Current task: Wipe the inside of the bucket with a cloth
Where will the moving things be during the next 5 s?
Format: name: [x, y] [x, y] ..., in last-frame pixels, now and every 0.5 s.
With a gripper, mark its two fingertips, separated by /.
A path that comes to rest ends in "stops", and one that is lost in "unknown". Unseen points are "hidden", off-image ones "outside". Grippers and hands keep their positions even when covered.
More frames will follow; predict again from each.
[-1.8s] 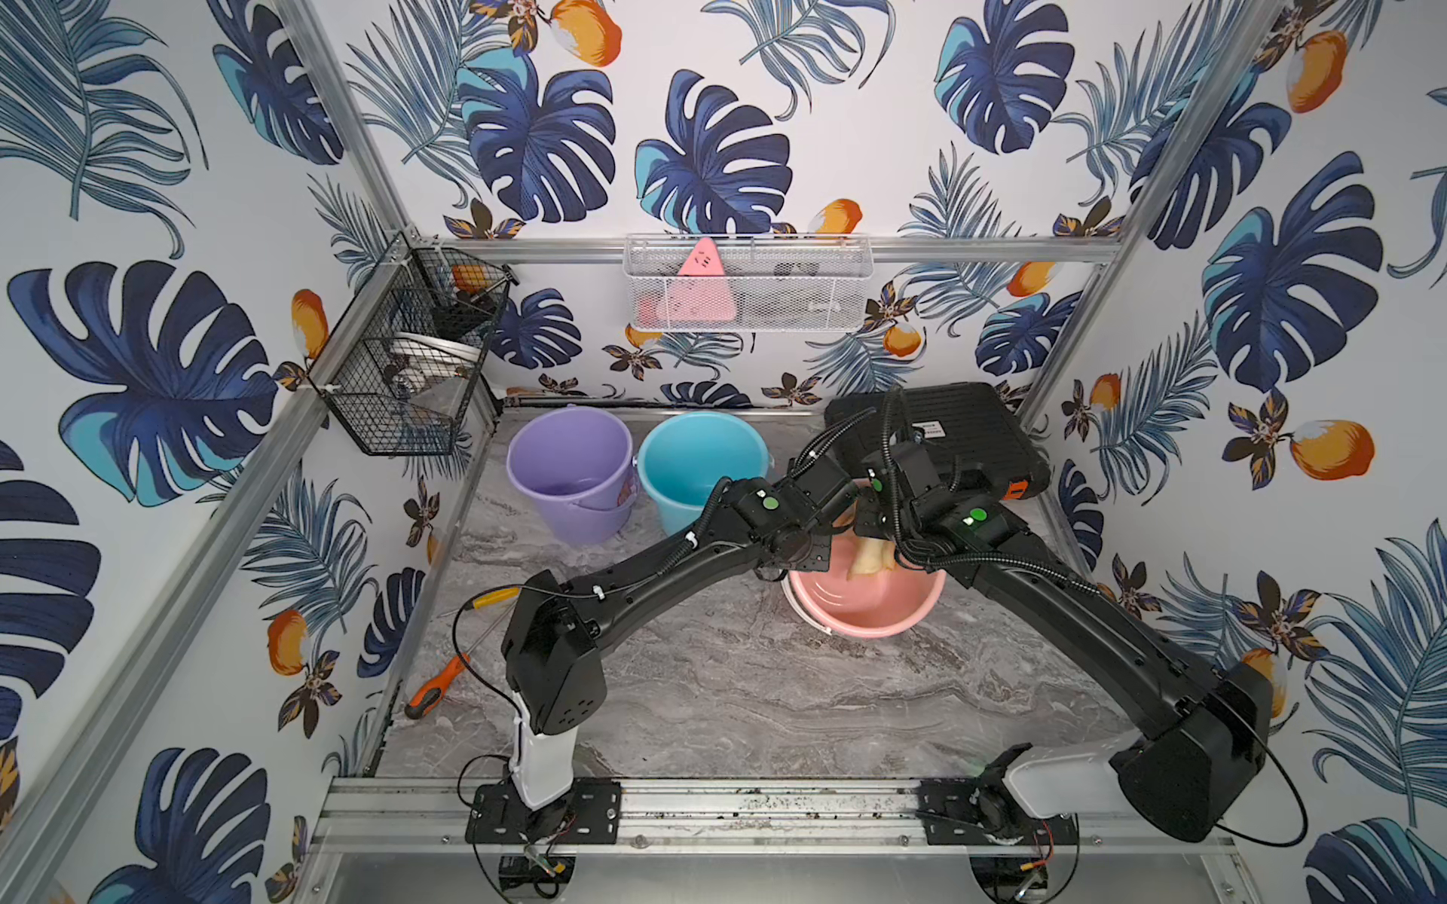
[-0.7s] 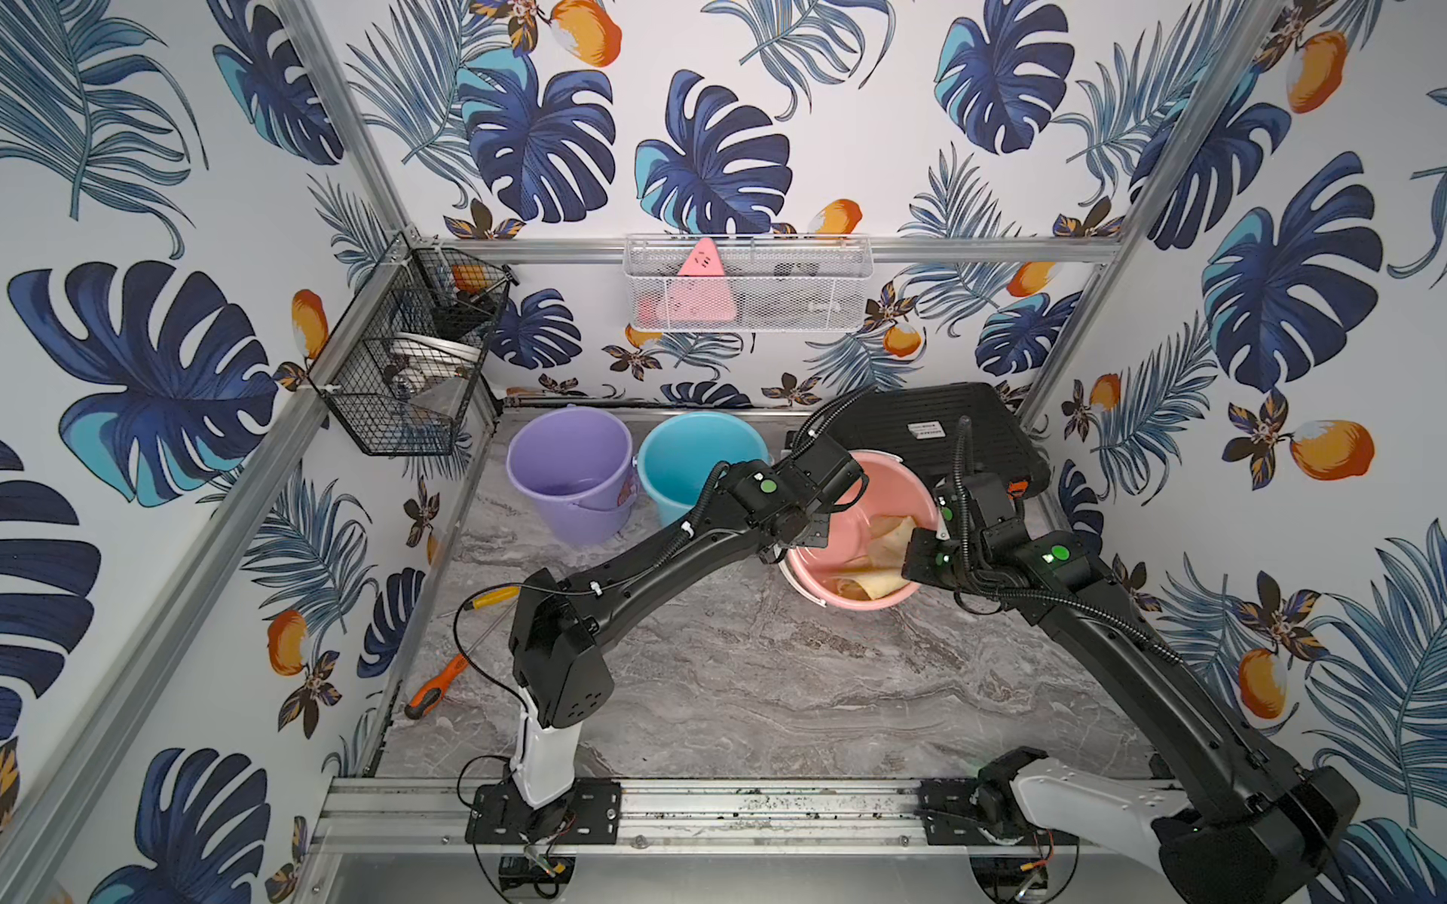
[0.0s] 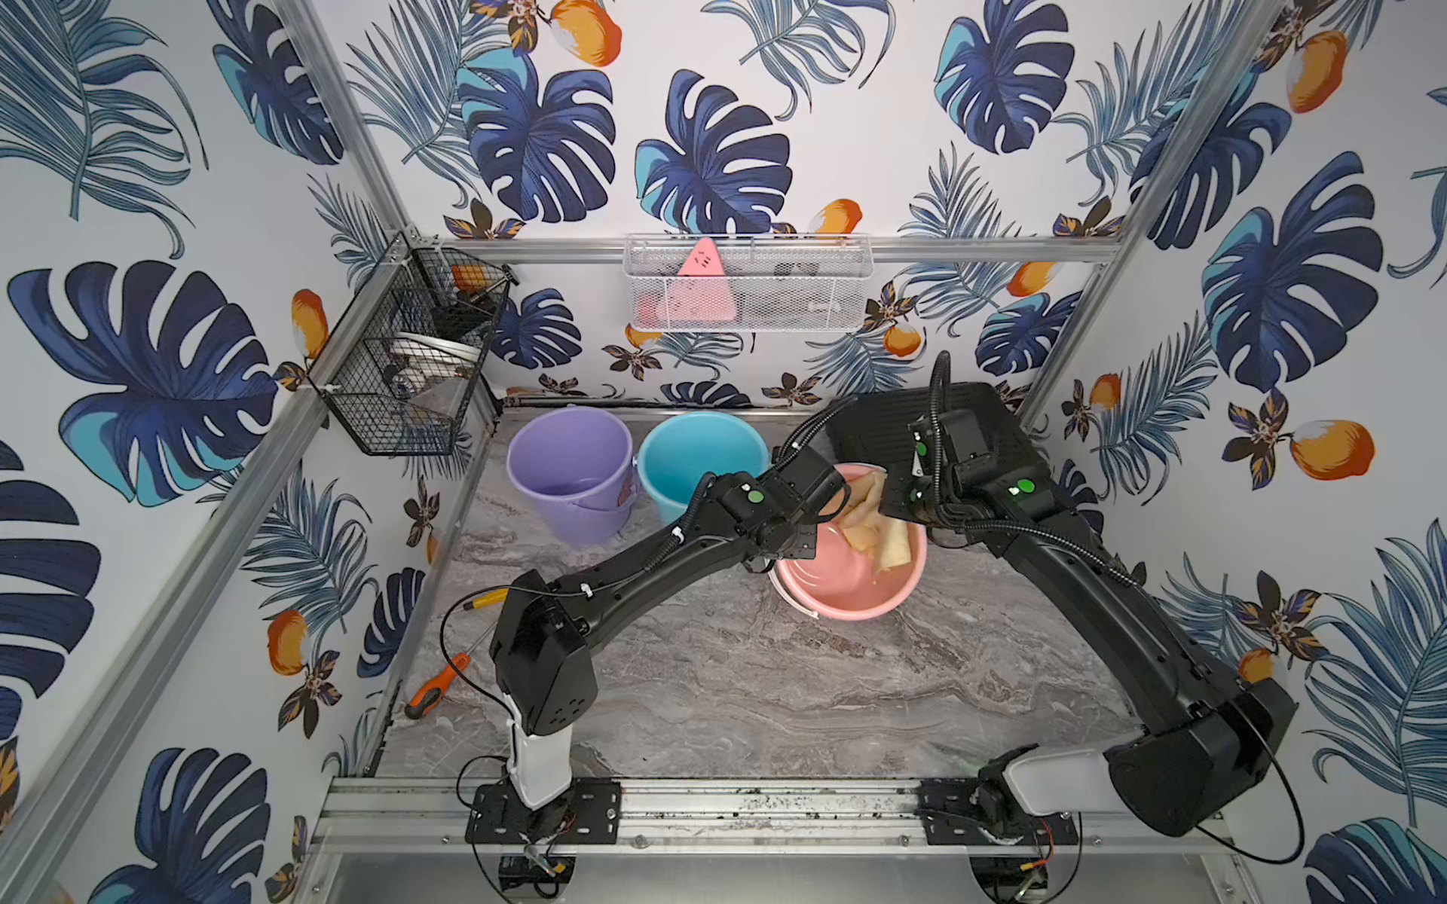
yellow cloth: [875, 522] [877, 527] [896, 557] [1076, 615] [984, 560] [943, 545] [931, 551] [925, 559] [916, 570] [901, 574] [879, 576]
robot's left gripper: [783, 536]/[791, 537] [782, 531]/[789, 532] [777, 514]/[785, 514] [783, 514]/[791, 514] [794, 541]/[802, 541] [789, 557]/[796, 557] [807, 552]/[814, 552] [813, 543]/[820, 544] [805, 547]/[813, 547] stops
robot's right gripper: [893, 492]/[895, 493] [909, 507]/[912, 507] [938, 564]/[940, 564] [1086, 584]/[1089, 586] [980, 525]/[983, 526] [913, 517]/[915, 519] [884, 522]/[886, 523] [897, 520]/[899, 520] [890, 548]/[892, 548] [862, 547]/[865, 547] [850, 553]/[852, 553]

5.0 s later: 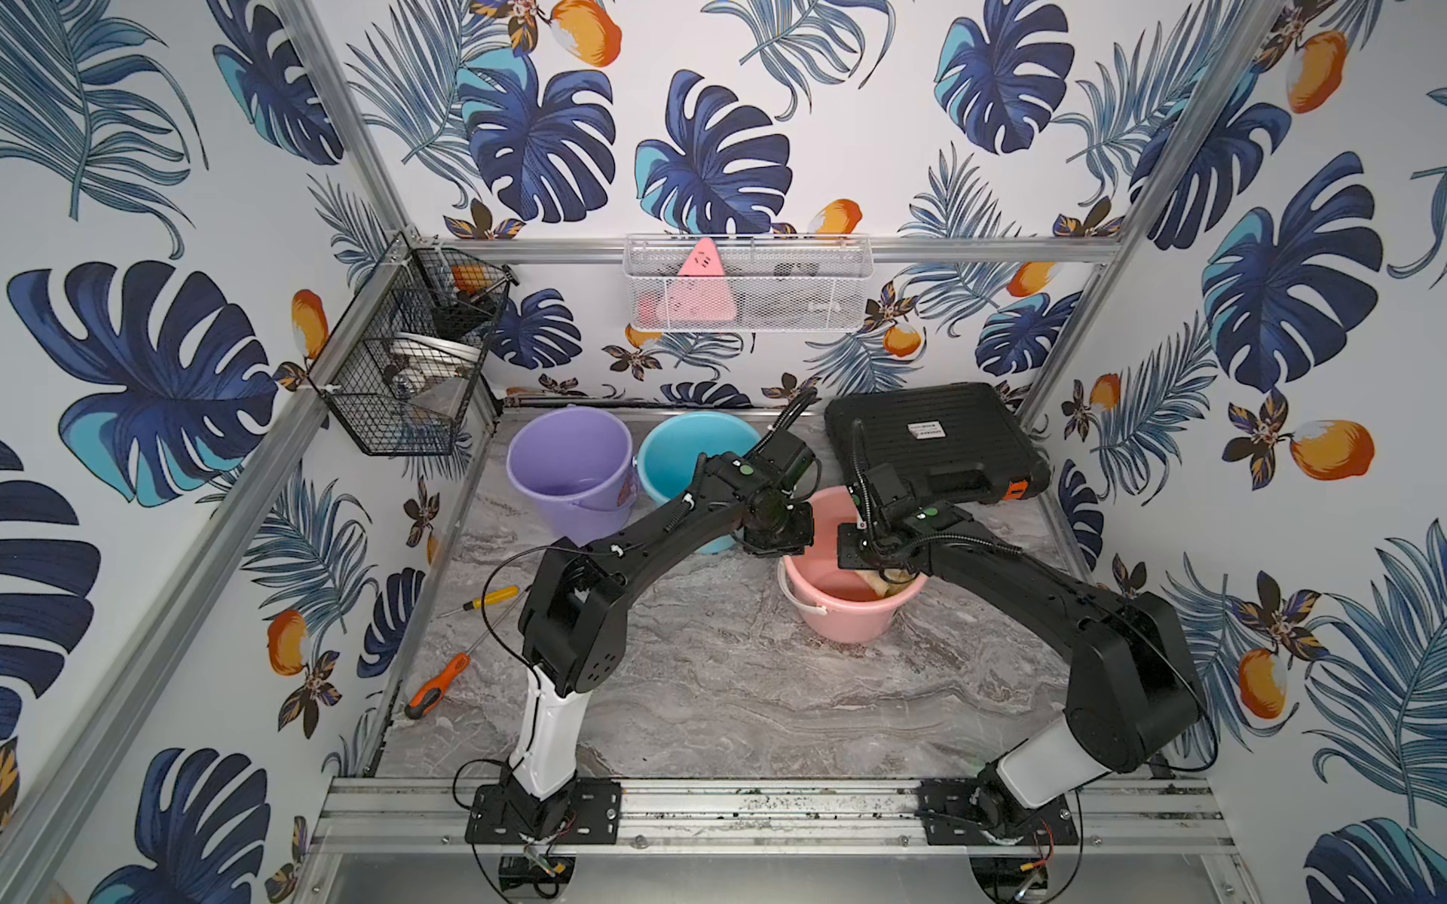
yellow cloth: [879, 576] [874, 579] [860, 580] [850, 576] [848, 579] [846, 581] hidden hidden hidden [846, 579] [843, 574]
robot's right gripper: [850, 553]/[852, 553] [847, 546]/[849, 546] [828, 560]/[830, 560] [849, 543]/[851, 543] [860, 565]/[863, 565] [848, 559]/[850, 559] [845, 587]/[847, 586] [867, 602]/[869, 602] [869, 593]/[871, 593] [805, 599]/[806, 599] [849, 569]/[851, 569]

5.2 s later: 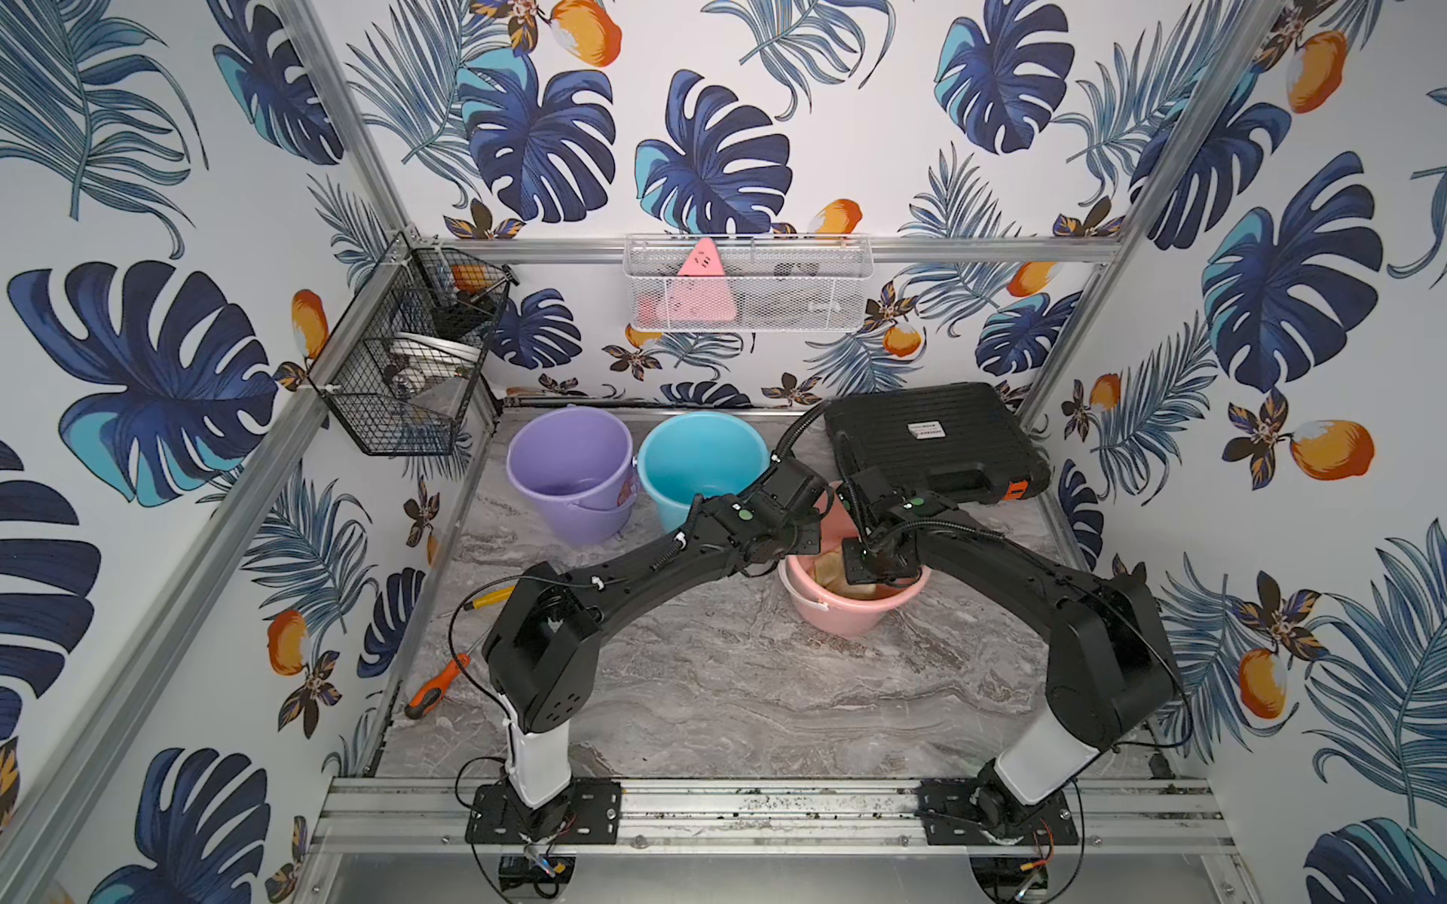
yellow cloth: [841, 572] [828, 563] [814, 565] [834, 565] [861, 570] [867, 556] [861, 572] [846, 592] [873, 554] [875, 538] [900, 555]
robot's left gripper: [797, 532]/[805, 532] [798, 533]/[806, 532] [794, 539]/[802, 540] [802, 539]/[810, 539] [811, 563]/[819, 564] [809, 544]/[817, 545] [801, 536]/[809, 537] [798, 531]/[807, 532] [796, 540]/[804, 542] [802, 533]/[810, 534] [803, 521]/[811, 522]
robot's right gripper: [868, 571]/[870, 571] [848, 591]/[851, 591] [803, 578]/[805, 578] [842, 541]/[844, 541] [848, 522]/[850, 522] [871, 509]/[874, 509] [904, 555]/[907, 555] [874, 588]/[877, 588] [895, 521]/[898, 521] [893, 496]/[896, 496] [941, 545]/[944, 546]

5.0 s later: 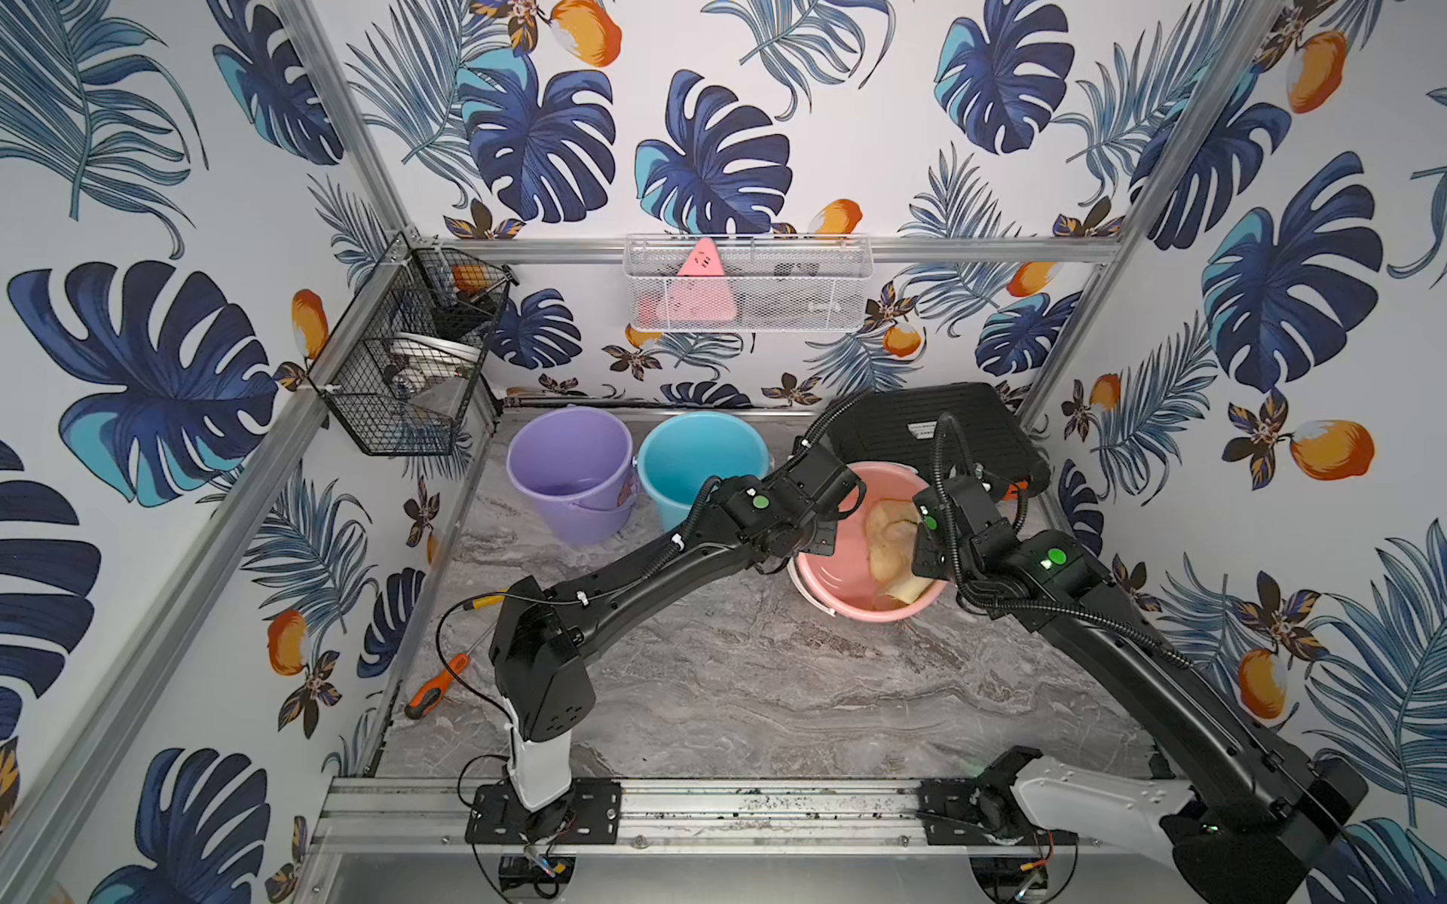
yellow cloth: [895, 551] [967, 598] [1060, 596] [1054, 576] [1026, 570] [1004, 577] [984, 574] [932, 537] [867, 509] [802, 490] [800, 489]
robot's left gripper: [803, 522]/[811, 522] [791, 505]/[798, 505] [802, 510]/[810, 510] [809, 509]/[817, 508] [818, 514]/[825, 513] [818, 510]/[836, 508] [804, 499]/[846, 492] [734, 478]/[790, 458] [648, 501]/[693, 468] [662, 501]/[697, 476] [673, 509]/[703, 490]
robot's right gripper: [941, 541]/[944, 541] [1002, 596]/[1005, 597] [1128, 591]/[1131, 593] [1087, 553]/[1090, 555] [1058, 548]/[1061, 549] [1035, 552]/[1038, 554] [1017, 555]/[1020, 556] [947, 523]/[950, 523] [850, 457]/[852, 457] [821, 460]/[823, 459] [819, 459]/[822, 458]

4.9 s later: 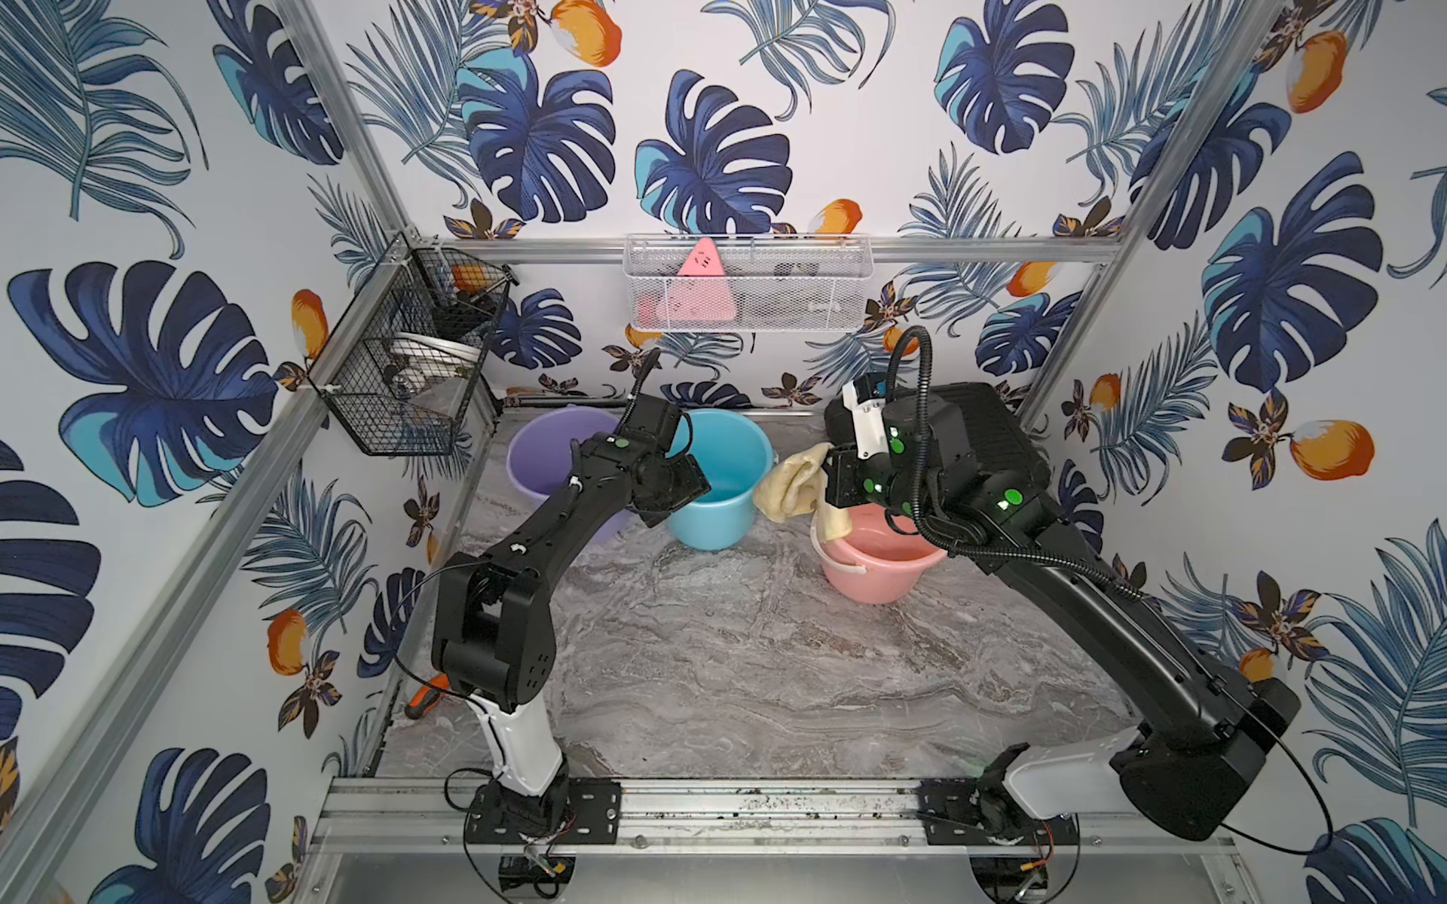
blue bucket: [710, 477] [735, 475] [742, 481] [723, 500] [723, 515] [731, 527] [731, 531] [730, 525] [731, 530] stops
yellow cloth: [800, 488] [800, 493] [794, 493] [754, 498] [732, 532] [724, 556] stops
robot's left gripper: [671, 510]/[704, 488] [684, 505]/[696, 498] [691, 505]/[695, 503] [665, 522]/[670, 520] [662, 537]/[667, 535] [676, 547]/[681, 546] [673, 555]/[678, 553] [676, 551]/[681, 549] [671, 559]/[676, 557] stops
robot's right gripper: [819, 458]/[822, 457] [818, 462]/[821, 462] [806, 458]/[808, 458] [749, 463]/[751, 462] [728, 503]/[730, 502] [725, 533]/[727, 532] [743, 544]/[744, 542] [754, 546]/[755, 545] [707, 578]/[709, 578] [730, 560]/[732, 560] [750, 559]/[753, 558]

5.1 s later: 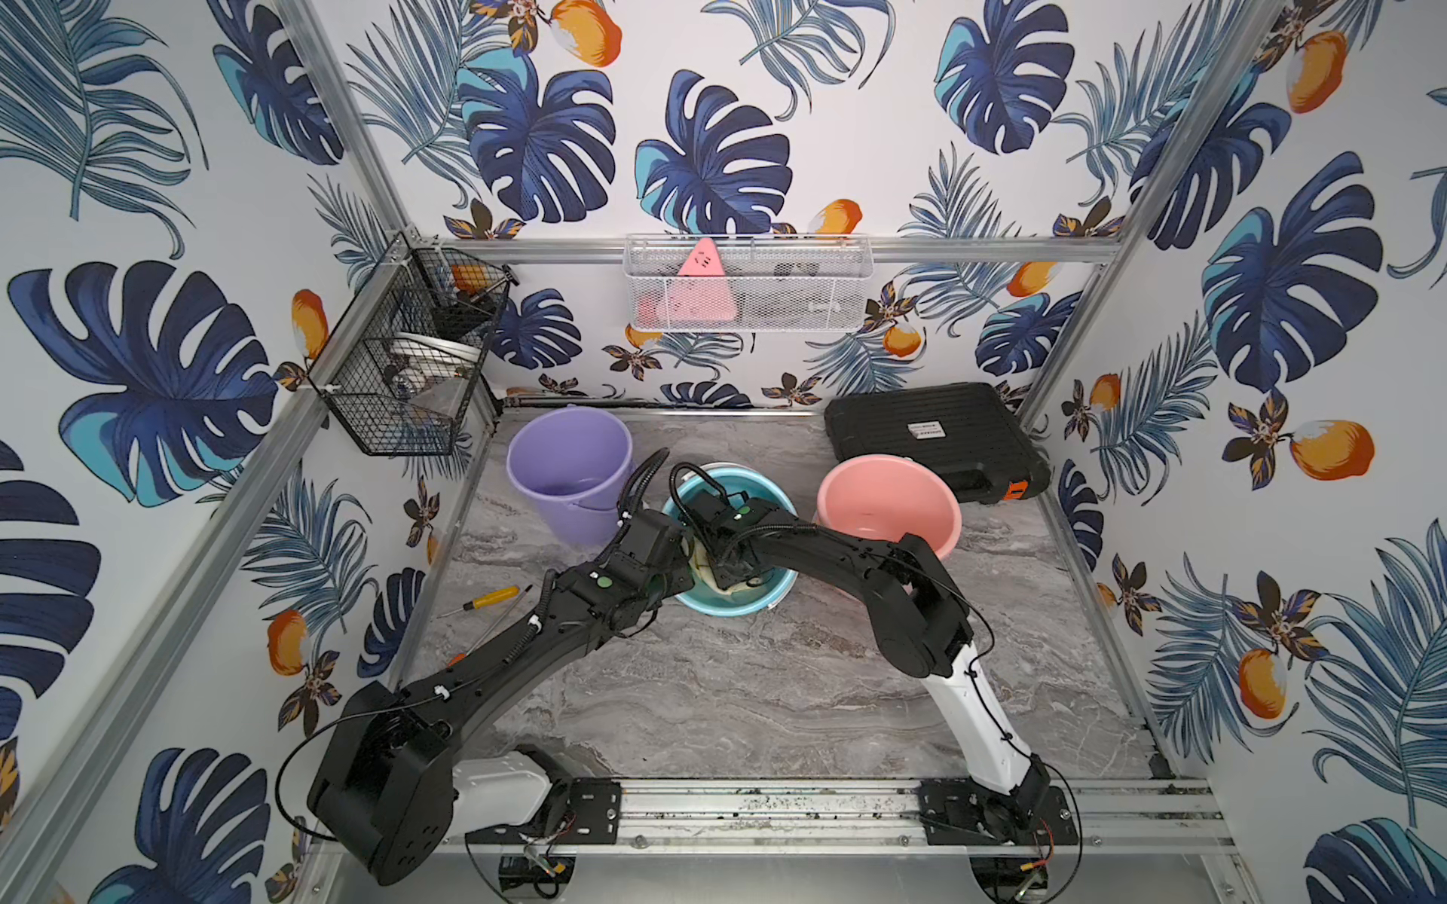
yellow cloth: [717, 565] [705, 567] [715, 570] [722, 572] [710, 576] [717, 574] [725, 572] [713, 583] [720, 584] [725, 579] [687, 590]
robot's right gripper: [743, 570]/[745, 569] [709, 574]/[711, 574] [737, 557]/[740, 556] [741, 570]/[743, 569] [683, 567]/[685, 567] [719, 570]/[721, 569] [755, 542]/[758, 541] [708, 583]/[711, 582] [733, 577]/[736, 577] [762, 550]/[765, 549] [716, 595]/[718, 594]

